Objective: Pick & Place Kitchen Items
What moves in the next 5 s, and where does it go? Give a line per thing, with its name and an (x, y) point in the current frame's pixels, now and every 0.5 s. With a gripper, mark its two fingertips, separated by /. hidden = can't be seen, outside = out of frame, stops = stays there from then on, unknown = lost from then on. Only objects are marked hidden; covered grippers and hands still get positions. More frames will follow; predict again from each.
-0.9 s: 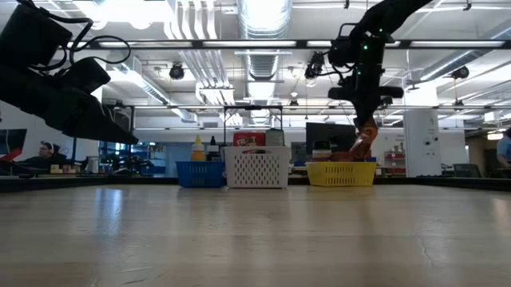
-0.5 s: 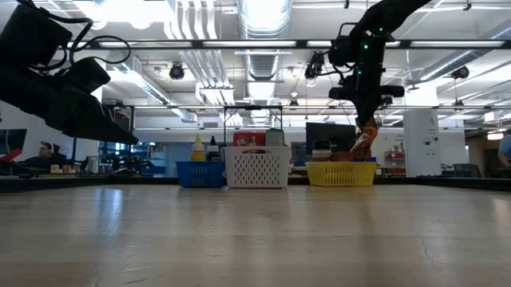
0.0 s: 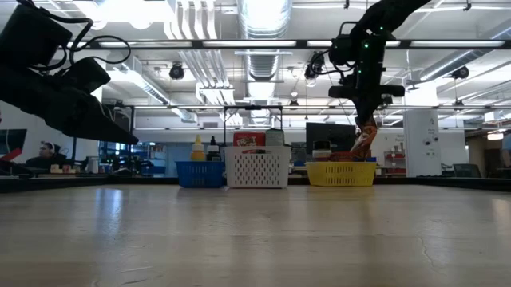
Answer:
orange snack bag: (364, 140) (370, 128) (363, 139) (360, 145) (363, 159) stops
robot's right gripper: (361, 124)/(361, 124) (364, 112)/(364, 112) (356, 121)/(356, 121) (353, 131)/(353, 131) (355, 146)/(355, 146) (350, 143)/(350, 143) (344, 130)/(352, 131) (333, 76)/(341, 79) (362, 30)/(362, 31) (386, 39)/(386, 39) (396, 57)/(396, 57)

